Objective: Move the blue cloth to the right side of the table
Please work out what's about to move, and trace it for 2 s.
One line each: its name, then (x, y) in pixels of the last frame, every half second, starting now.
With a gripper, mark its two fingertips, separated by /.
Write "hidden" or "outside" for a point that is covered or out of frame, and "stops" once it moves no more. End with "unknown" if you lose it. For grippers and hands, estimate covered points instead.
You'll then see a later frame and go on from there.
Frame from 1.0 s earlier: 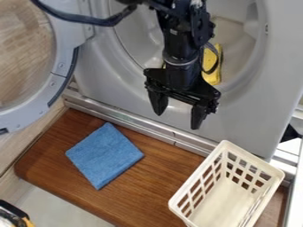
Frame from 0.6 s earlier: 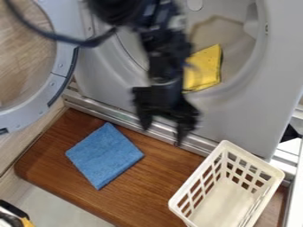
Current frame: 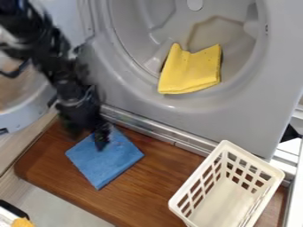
blue cloth: (104, 155) (104, 155) (121, 155) (159, 174) (169, 185)
black robot gripper: (74, 139)/(100, 151) (69, 153)/(94, 164) (87, 154)/(113, 164) (119, 168)/(149, 179) (126, 163)/(158, 173)

